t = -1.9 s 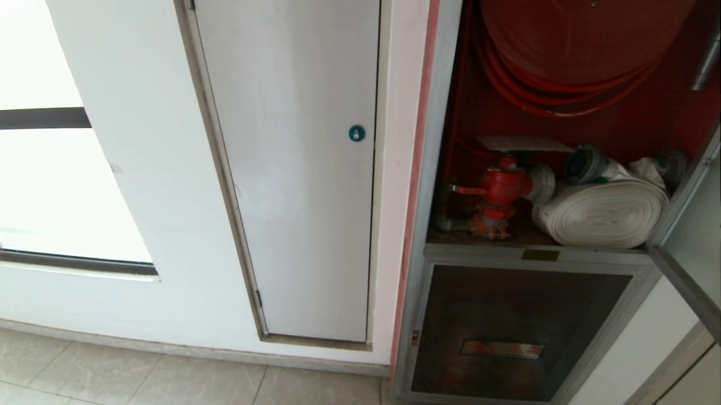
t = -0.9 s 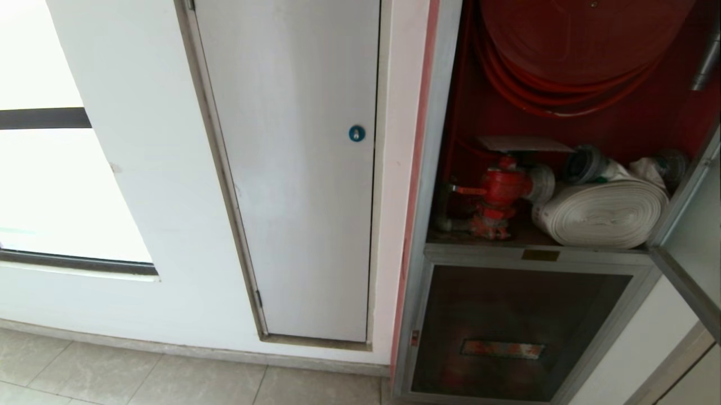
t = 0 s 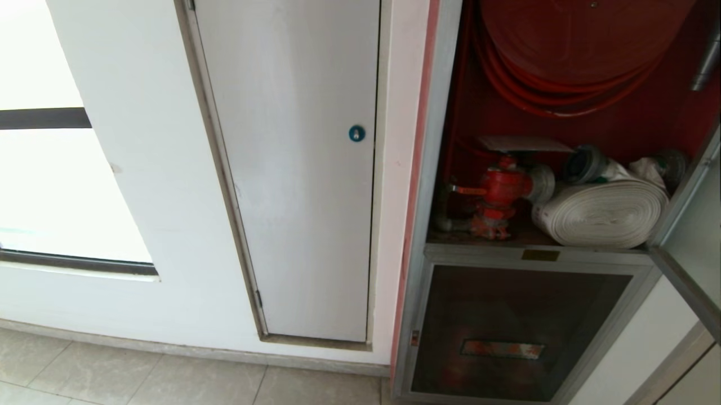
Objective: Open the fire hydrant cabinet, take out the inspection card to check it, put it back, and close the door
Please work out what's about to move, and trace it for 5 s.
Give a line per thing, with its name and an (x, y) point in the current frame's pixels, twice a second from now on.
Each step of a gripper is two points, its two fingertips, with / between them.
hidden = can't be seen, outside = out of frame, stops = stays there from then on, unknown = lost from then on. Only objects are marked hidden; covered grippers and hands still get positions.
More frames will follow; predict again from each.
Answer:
laminated inspection card: (526, 144) (526, 144) (526, 144) (526, 144) (526, 144) (534, 148) (550, 156) (579, 170) (610, 185) (636, 200) (662, 214)

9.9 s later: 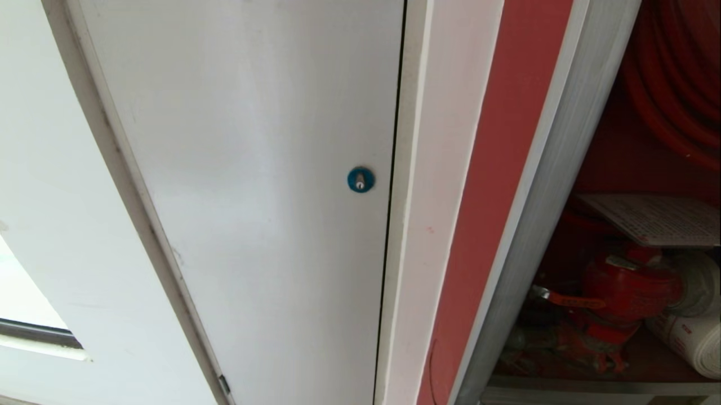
laminated inspection card: (669, 218) (669, 218) (669, 218) (688, 210) (699, 218) (703, 238) (710, 245) (710, 228) (719, 204) hidden hidden

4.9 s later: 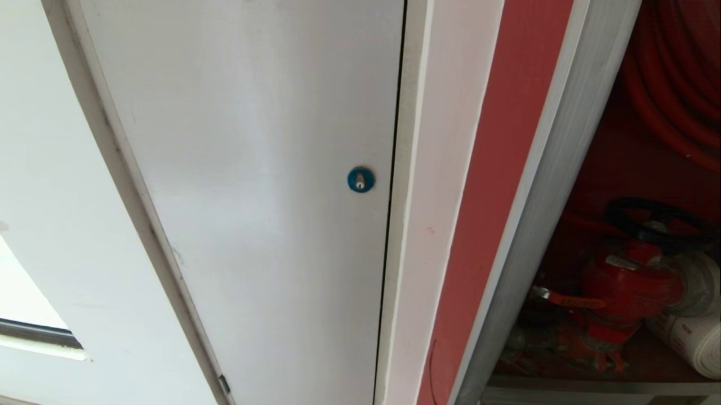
laminated inspection card: hidden hidden hidden (720, 302) (720, 290) (705, 260) (629, 241) (563, 230) (516, 237) (476, 240) (465, 227)
right gripper: outside outside outside outside outside outside outside (595, 380)/(599, 375) (547, 380)/(551, 375) (505, 378)/(510, 372) (491, 367)/(496, 361)

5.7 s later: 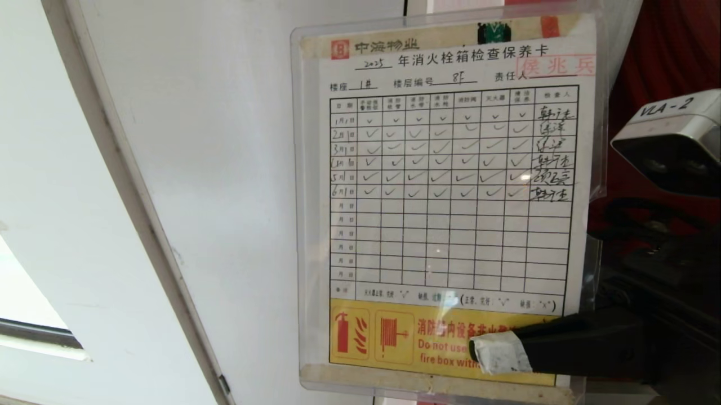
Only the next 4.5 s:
laminated inspection card: (451, 208) (447, 241) (446, 240) (446, 221) (446, 203) (482, 225) (531, 262) (590, 281) (671, 263) (711, 239)
right gripper: (471, 350)/(477, 345) (473, 381)/(479, 376) (474, 385)/(479, 379) (472, 375)/(478, 369) (471, 365)/(477, 359) outside outside outside outside outside

